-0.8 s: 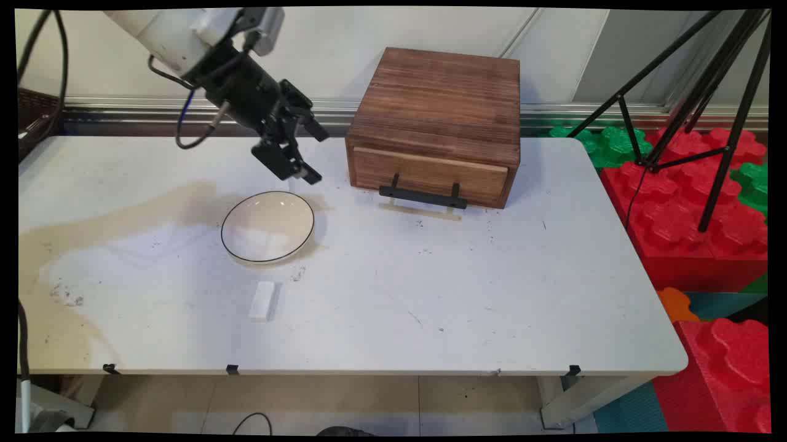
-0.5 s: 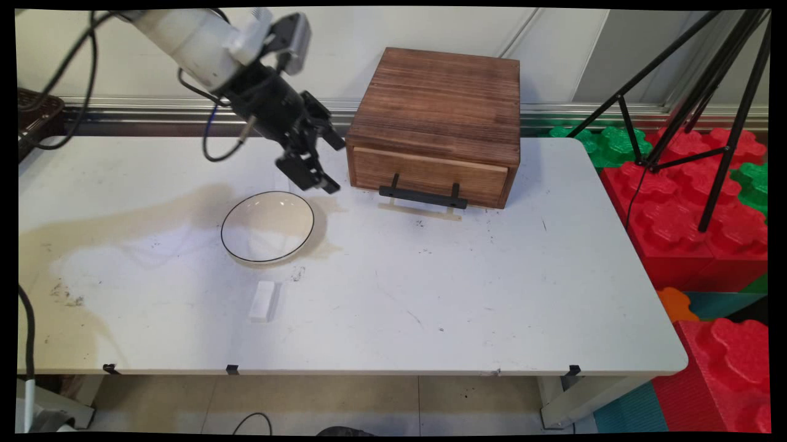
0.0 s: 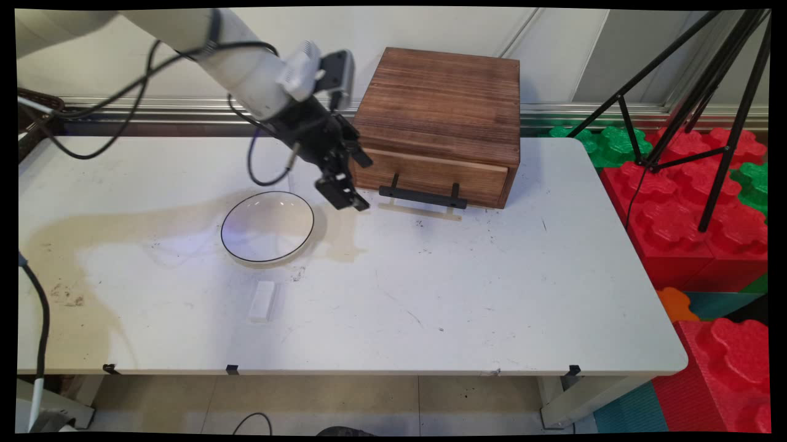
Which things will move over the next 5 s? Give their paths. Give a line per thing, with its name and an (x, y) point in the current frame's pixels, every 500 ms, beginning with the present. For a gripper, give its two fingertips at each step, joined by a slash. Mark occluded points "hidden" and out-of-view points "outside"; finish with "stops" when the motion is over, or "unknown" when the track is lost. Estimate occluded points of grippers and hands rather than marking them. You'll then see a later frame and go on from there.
wooden drawer with black handle: (434, 145) (434, 145) (434, 145) (434, 145) (434, 147) (432, 154) (431, 161) (429, 175) (426, 191) (423, 205) (422, 214)
metal fork: hidden hidden hidden hidden hidden hidden hidden (434, 180) (432, 195) (430, 210) (428, 219)
brown wooden chopsticks: hidden hidden hidden hidden hidden hidden hidden hidden (433, 173) (431, 182) (429, 189)
white utensil rest: hidden hidden hidden hidden hidden hidden (453, 166) (452, 174) (449, 185) (447, 197) (446, 205)
black robot gripper: (365, 207)/(369, 163) (389, 221)/(392, 179) (400, 225)/(402, 184) (409, 228)/(411, 188) (414, 233)/(417, 193) (410, 245)/(413, 204) (406, 257)/(409, 214) (400, 277)/(403, 233) (394, 300)/(398, 254) (390, 321)/(394, 274) (387, 333)/(392, 285)

